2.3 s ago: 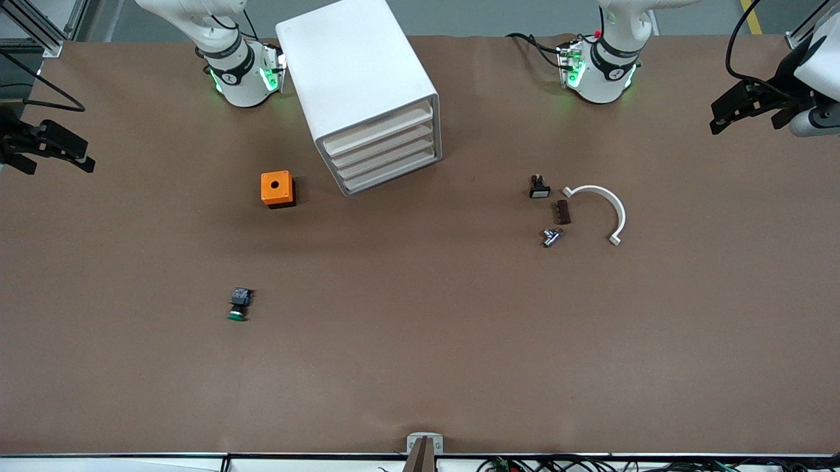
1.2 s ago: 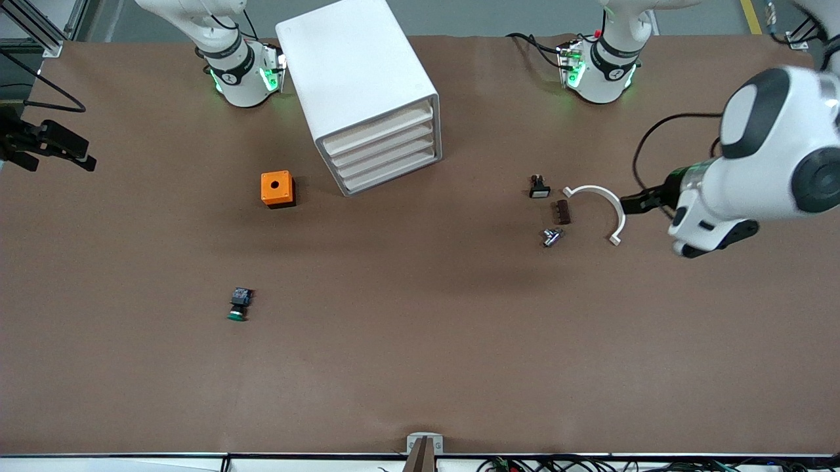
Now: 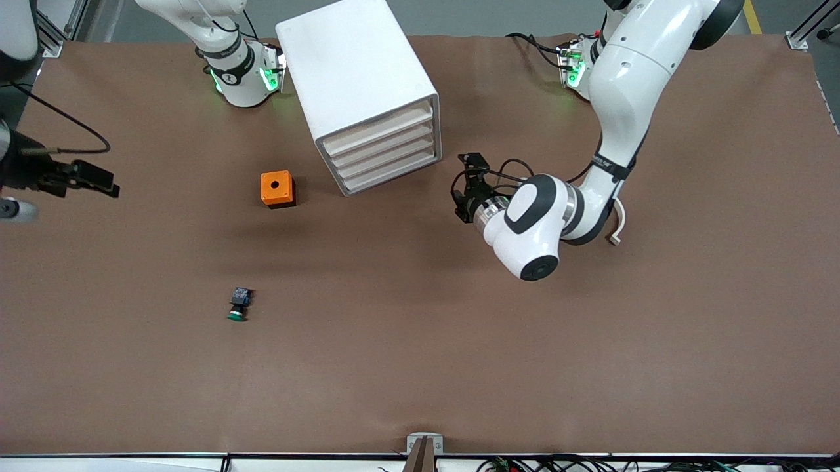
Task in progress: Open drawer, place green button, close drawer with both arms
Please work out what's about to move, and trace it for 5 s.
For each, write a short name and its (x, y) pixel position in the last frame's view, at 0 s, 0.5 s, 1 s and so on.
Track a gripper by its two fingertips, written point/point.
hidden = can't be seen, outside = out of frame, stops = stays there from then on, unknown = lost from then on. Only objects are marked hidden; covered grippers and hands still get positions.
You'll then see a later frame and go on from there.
green push button: (240, 304) (240, 304) (240, 304) (240, 304) (240, 304) (240, 304) (238, 305) (246, 295) (302, 254) (362, 221) (393, 209)
white drawer: (369, 121) (369, 121) (369, 121) (369, 121) (375, 133) (395, 174) (399, 184) stops
robot's left gripper: (454, 190)/(460, 156) (429, 184)/(427, 167) (408, 169)/(405, 156) (399, 155)/(396, 144) (400, 158)/(399, 155) (430, 207)/(429, 203) (434, 225)/(432, 208) (480, 268)/(476, 237) (558, 306)/(557, 266) (601, 297)/(614, 255) (608, 270)/(640, 240)
robot's right gripper: (67, 191)/(116, 192) (91, 231)/(136, 233) (157, 265)/(195, 273) (203, 287)/(237, 294) (220, 293)/(252, 300) (225, 295)/(255, 301) (236, 298)/(249, 301) (234, 290)/(248, 296) (312, 235)/(325, 245) (374, 197)/(385, 209) (401, 195)/(409, 207)

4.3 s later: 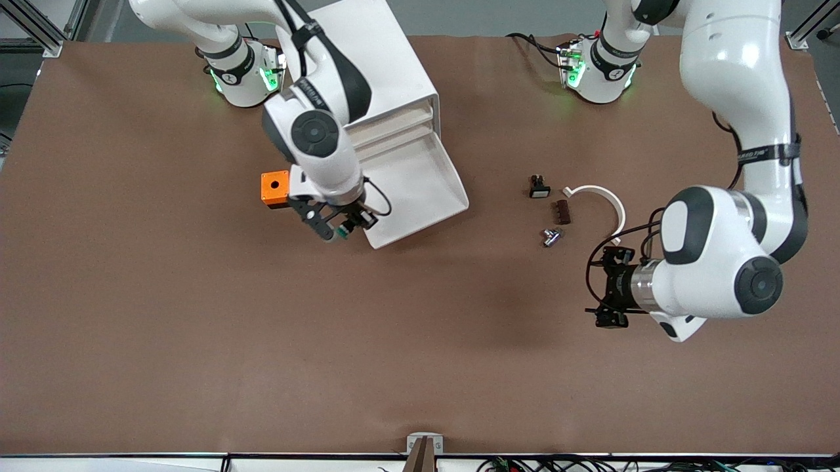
green push button: (348, 226) (379, 214) (407, 206) (412, 212) (412, 212) (412, 212) hidden hidden hidden hidden hidden
white drawer: (399, 184) (399, 184) (399, 184) (399, 184) (399, 184) (399, 184) (393, 170) (381, 147) (370, 123) stops
robot's left gripper: (590, 309)/(594, 266) (606, 276)/(632, 241) (597, 265)/(635, 244) (543, 266)/(582, 252) (497, 264)/(533, 250) (441, 257)/(474, 243) (416, 235)/(447, 221) (393, 197)/(423, 183) (378, 175)/(407, 160) (385, 198)/(412, 179) (493, 294)/(519, 266)
robot's right gripper: (354, 211)/(365, 222) (390, 193)/(399, 205) (411, 195)/(418, 208) (410, 188)/(424, 211) (381, 196)/(412, 218) (270, 233)/(314, 241) (121, 236)/(171, 234) (63, 217)/(114, 214) (70, 217)/(120, 215) (64, 218)/(112, 217) (53, 215)/(102, 214)

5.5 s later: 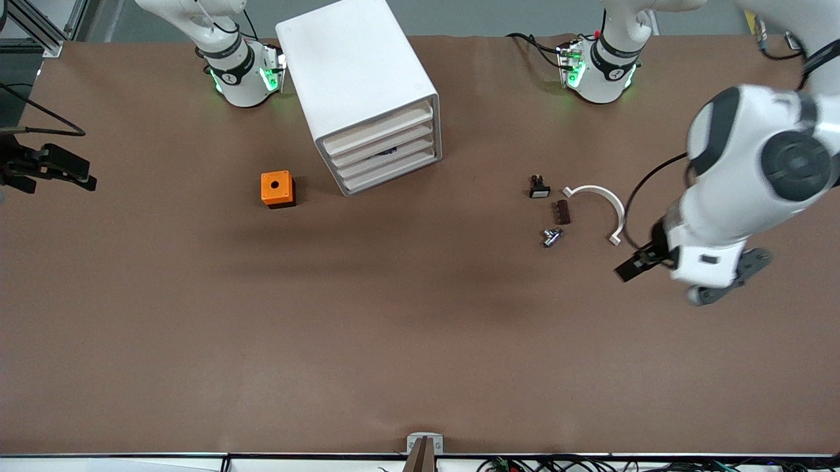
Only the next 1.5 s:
robot's left gripper: (623, 273)/(660, 247) (718, 203)/(772, 190) (721, 139)/(779, 130) (706, 139)/(762, 133)
robot's right gripper: (38, 188)/(93, 186) (44, 175)/(98, 172) (51, 165)/(105, 163) (49, 163)/(100, 162)

